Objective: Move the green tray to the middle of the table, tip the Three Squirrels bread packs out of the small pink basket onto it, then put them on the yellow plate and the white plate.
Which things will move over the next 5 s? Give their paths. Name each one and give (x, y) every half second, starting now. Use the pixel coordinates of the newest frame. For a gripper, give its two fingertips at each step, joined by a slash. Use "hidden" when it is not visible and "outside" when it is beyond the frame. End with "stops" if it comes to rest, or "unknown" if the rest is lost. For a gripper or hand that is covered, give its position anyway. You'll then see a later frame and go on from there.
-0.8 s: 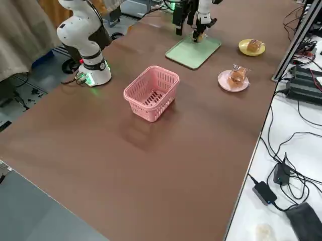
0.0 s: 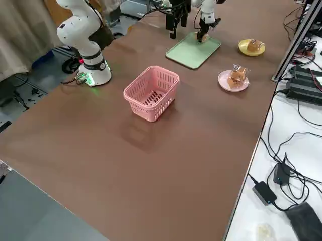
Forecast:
wrapped bread pack: (203, 37) (219, 32) (235, 28) (249, 26) (258, 29) (258, 32) (258, 36) (258, 39) stops
robot's left gripper: (200, 42)/(203, 38) (217, 31)/(220, 26) (238, 27)/(241, 23) (246, 31)/(249, 27) (258, 34)/(260, 30) (259, 37)/(262, 33) (259, 40)/(262, 36) (257, 42)/(261, 36) (257, 42)/(261, 36) (257, 41)/(262, 35) (262, 27)/(266, 20)
robot's right gripper: (173, 38)/(183, 27) (174, 35)/(184, 24) (176, 33)/(185, 22) (179, 29)/(187, 18) stops

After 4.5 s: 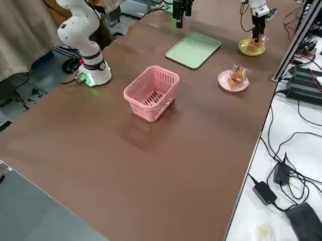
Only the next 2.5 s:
robot's left gripper: (257, 41)/(262, 35) (262, 27)/(266, 20) outside outside outside outside
robot's right gripper: (180, 27)/(188, 16) (180, 27)/(188, 16) (180, 27)/(188, 16) (177, 28)/(185, 17) (167, 37)/(178, 26) (163, 40)/(175, 29)

